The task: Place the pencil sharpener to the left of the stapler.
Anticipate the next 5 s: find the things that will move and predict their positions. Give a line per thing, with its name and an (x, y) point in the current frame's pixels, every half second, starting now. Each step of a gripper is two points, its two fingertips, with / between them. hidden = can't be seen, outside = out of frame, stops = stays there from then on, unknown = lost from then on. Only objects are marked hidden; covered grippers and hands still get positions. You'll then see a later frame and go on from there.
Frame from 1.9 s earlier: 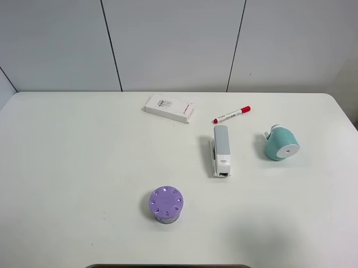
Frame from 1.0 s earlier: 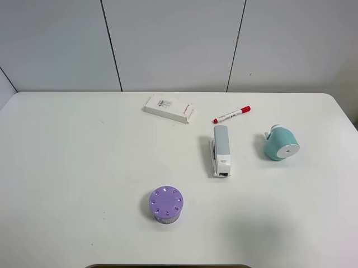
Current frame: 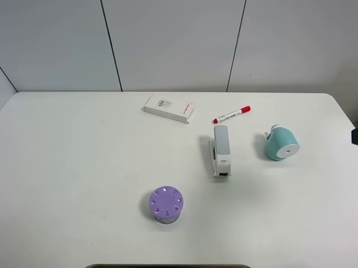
black robot gripper: outside outside (333, 140)/(357, 140) (324, 125)/(357, 125) (308, 127)/(355, 127) (291, 137)/(332, 137) (281, 139)/(318, 140) (273, 140)/(306, 141) (265, 143)/(297, 144) (263, 151)/(295, 149) (265, 154)/(294, 150)

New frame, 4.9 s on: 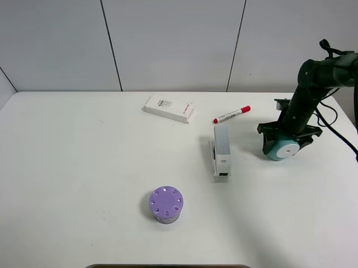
teal pencil sharpener: (281, 143) (281, 143) (284, 137) (287, 128) (283, 114) (266, 90) (244, 61) (209, 73) (180, 103) (180, 125) (180, 144)
black robot gripper: (265, 154)/(294, 150) (266, 155)/(294, 150) (268, 148)/(297, 143) (270, 139)/(301, 134) (264, 124)/(298, 119) (247, 102)/(282, 95) (222, 72)/(261, 64) (187, 87)/(225, 75) (161, 118)/(194, 104) (164, 141)/(194, 126) (168, 161)/(194, 146)

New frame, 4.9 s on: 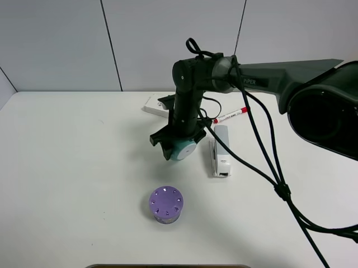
teal pencil sharpener: (180, 143) (182, 152) stops
black robot gripper: (167, 160)/(194, 145) (170, 167)/(195, 152) (169, 167)/(196, 152) (168, 162)/(195, 148) (166, 157)/(194, 145) (168, 148)/(198, 137) (177, 112)/(212, 99) (199, 56)/(242, 45) (243, 13)/(296, 4) (286, 23)/(347, 8) outside

